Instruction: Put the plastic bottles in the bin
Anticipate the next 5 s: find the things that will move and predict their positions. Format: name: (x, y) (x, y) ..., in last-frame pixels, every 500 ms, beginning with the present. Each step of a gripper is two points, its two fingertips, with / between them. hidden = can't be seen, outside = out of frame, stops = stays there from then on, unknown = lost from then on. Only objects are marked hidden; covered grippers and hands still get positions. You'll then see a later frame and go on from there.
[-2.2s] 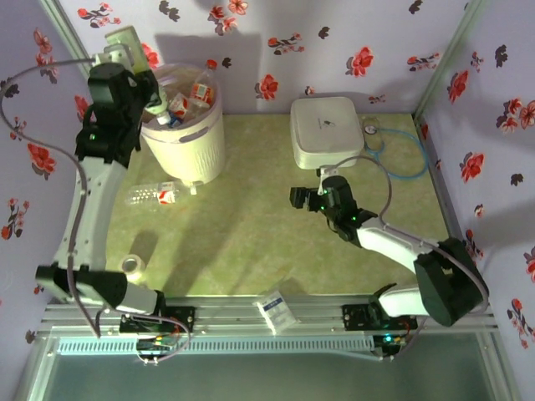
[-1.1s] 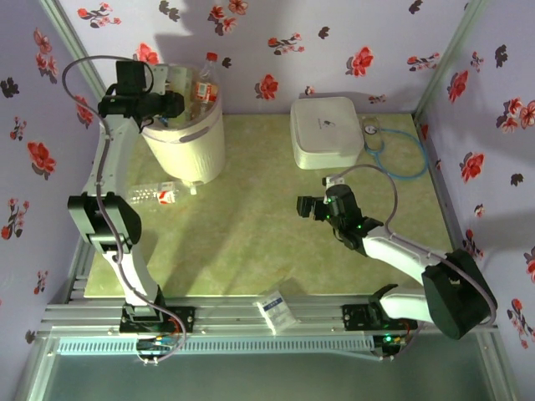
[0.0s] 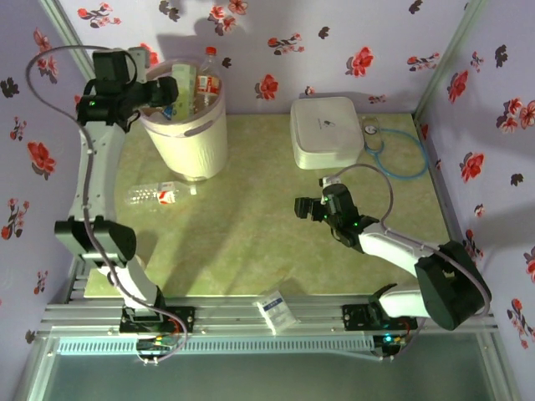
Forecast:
green-label plastic bottle: (183, 94) (183, 94) (183, 94) (183, 94) (183, 94) (183, 94) (183, 94) (183, 94) (186, 94) (191, 94) (196, 94)
clear bottle with white cap: (160, 194) (160, 194) (158, 191) (156, 187) (155, 185) (155, 184) (142, 180) (111, 143) (109, 107) (139, 97) (165, 89)
robot's left gripper: (145, 89)/(171, 86) (110, 173)/(124, 153) (154, 213)/(157, 190) (161, 207)/(161, 185) (154, 202)/(154, 179) (150, 205)/(150, 178) (148, 193)/(147, 177) (105, 156)/(109, 144) (116, 89)/(124, 80) (138, 85)/(146, 80) (160, 99)/(168, 95)

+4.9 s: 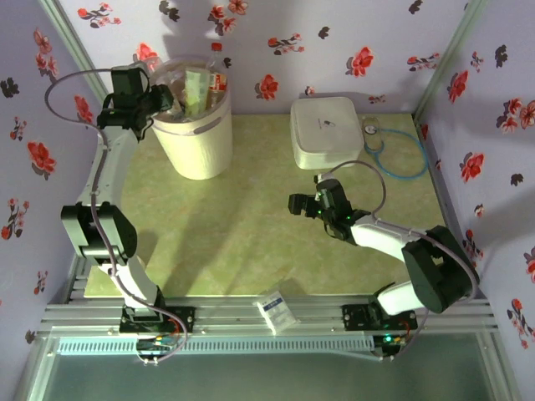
green-label plastic bottle: (196, 94) (198, 96) (199, 98) (200, 98) (200, 99) (198, 101) (201, 102) (201, 102) (201, 104) (196, 106) (191, 109)
clear bottle with white cap: (165, 89) (169, 93) (171, 96) (172, 98) (173, 106) (173, 113) (171, 113) (170, 113) hidden hidden (162, 117)
clear bottle with red cap: (216, 79) (216, 76) (217, 75) (215, 74) (208, 71) (197, 69) (191, 71) (190, 74) stops
robot's left gripper: (159, 98)/(167, 94) (164, 99)/(179, 93) (142, 76)/(167, 68) (151, 61)/(165, 56) (147, 76)/(160, 72) (147, 92)/(158, 88) (147, 99)/(157, 95) (136, 91)/(161, 85) (185, 92)/(203, 92) (184, 98)/(196, 97) (166, 95)/(185, 90)
robot's right gripper: (295, 198)/(320, 199) (293, 196)/(319, 196) (291, 186)/(318, 186) (294, 191)/(320, 190) (292, 194)/(319, 193) (291, 195)/(318, 193) (291, 195)/(318, 193) (291, 197)/(317, 195) stops

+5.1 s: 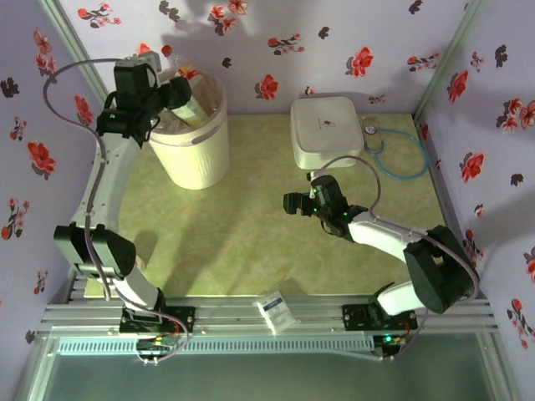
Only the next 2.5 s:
robot's left gripper: (161, 91)/(183, 85) (132, 112)/(167, 105) (132, 198)/(165, 190) (133, 197)/(163, 187) (136, 193)/(165, 186) (139, 188)/(168, 182)
robot's right gripper: (289, 198)/(315, 196) (305, 182)/(334, 178) (360, 172)/(391, 177) (359, 183)/(388, 188) (365, 179)/(394, 186) (370, 183)/(399, 192)

